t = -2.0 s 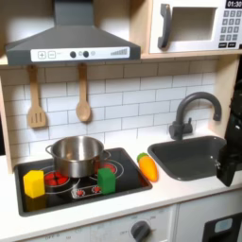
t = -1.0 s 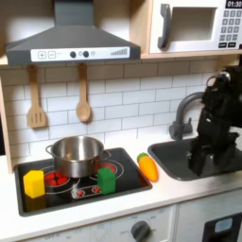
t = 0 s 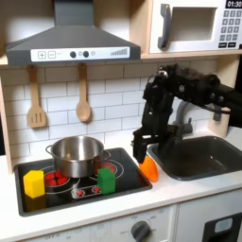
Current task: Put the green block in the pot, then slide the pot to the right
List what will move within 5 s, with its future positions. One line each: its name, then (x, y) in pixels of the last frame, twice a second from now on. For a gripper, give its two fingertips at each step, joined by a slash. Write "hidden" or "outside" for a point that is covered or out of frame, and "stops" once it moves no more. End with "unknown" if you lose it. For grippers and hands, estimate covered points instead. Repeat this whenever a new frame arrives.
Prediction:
green block: (107, 181) (107, 181) (107, 181) (107, 181) (107, 181) (107, 181) (107, 181) (107, 181) (108, 181) (113, 172) (118, 163)
gripper: (139, 161)/(158, 156) (118, 160)/(137, 156) (97, 160)/(116, 155) (93, 165)/(113, 161) (93, 172)/(112, 167) (93, 179)/(112, 174) (95, 185)/(114, 180) (94, 188)/(113, 183) (98, 188)/(110, 185) (102, 187)/(112, 185) (107, 172)/(117, 169)

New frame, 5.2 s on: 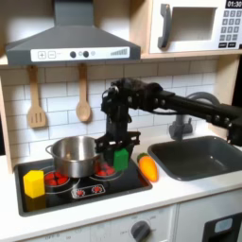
green block: (120, 159) (112, 143) (103, 132) (94, 130) (87, 132) (80, 144) (72, 158) (69, 160) (72, 160) (79, 159) (89, 160)
steel pot: (78, 157) (78, 157) (78, 157) (78, 157) (78, 157) (78, 157) (78, 157) (78, 157) (81, 157) (88, 157) (98, 158)
gripper: (109, 162)/(119, 160) (103, 142)/(113, 140) (91, 133)/(100, 131) (82, 132)/(92, 130) (76, 133)/(85, 131) (70, 135)/(84, 132) (68, 138)/(86, 134) (71, 154)/(88, 150) (74, 155)/(92, 151) (85, 154)/(103, 151) (96, 154)/(114, 151)

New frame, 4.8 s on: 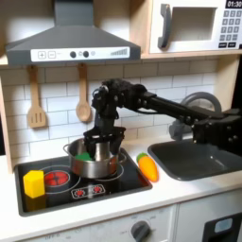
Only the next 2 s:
green block: (84, 159) (95, 160) (101, 161) (104, 161) (106, 161)
steel pot: (94, 158) (104, 159) (111, 159) (113, 160) (115, 160)
gripper: (91, 154)/(109, 151) (103, 154)/(121, 151) (110, 155)/(129, 152) (113, 155)/(131, 152) (113, 155)/(131, 152)

